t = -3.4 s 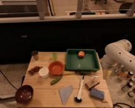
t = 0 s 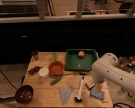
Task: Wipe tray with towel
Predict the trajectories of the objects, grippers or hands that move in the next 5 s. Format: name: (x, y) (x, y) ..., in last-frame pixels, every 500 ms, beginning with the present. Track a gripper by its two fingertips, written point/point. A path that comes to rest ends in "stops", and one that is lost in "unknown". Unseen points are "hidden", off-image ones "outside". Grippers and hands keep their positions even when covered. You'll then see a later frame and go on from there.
robot's right gripper: (98, 92)/(92, 74) (94, 95)/(87, 77) (90, 97)/(83, 79) (84, 100)/(77, 82) (80, 101)/(72, 84) (75, 102)/(68, 86) (72, 103)/(65, 87) (71, 101)/(64, 86) (68, 101)/(64, 85) (67, 103)/(64, 87) (67, 102)/(65, 90)

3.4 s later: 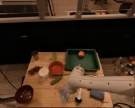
grey-blue towel: (66, 94) (66, 94) (66, 94) (65, 94) (65, 94) (67, 93) (69, 92) (70, 91) (71, 88) (71, 85) (72, 83)
robot's right gripper: (71, 102)/(64, 86) (69, 101)/(64, 85) (67, 103)/(64, 86) (67, 103)/(65, 89) (67, 98)/(67, 94) (69, 96)/(69, 95) (72, 93)/(72, 92) (73, 90)/(73, 88) (75, 87)/(75, 86) (75, 86)/(75, 85) (75, 85)/(75, 83)

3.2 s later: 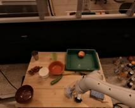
grey-blue towel: (70, 92) (70, 89) (71, 87) (71, 84) (72, 82) (73, 79) (73, 77) (74, 74) (74, 72) (75, 69) (76, 67)
robot's right gripper: (73, 92)/(73, 90) (74, 88)/(74, 87) (75, 87)/(75, 86) (75, 85)/(75, 84) (75, 84)/(75, 83) (75, 82)/(75, 81) (75, 79)/(75, 78) (76, 76)/(75, 75) (76, 72)/(76, 71) (76, 70)/(76, 69) (78, 67)/(78, 66)

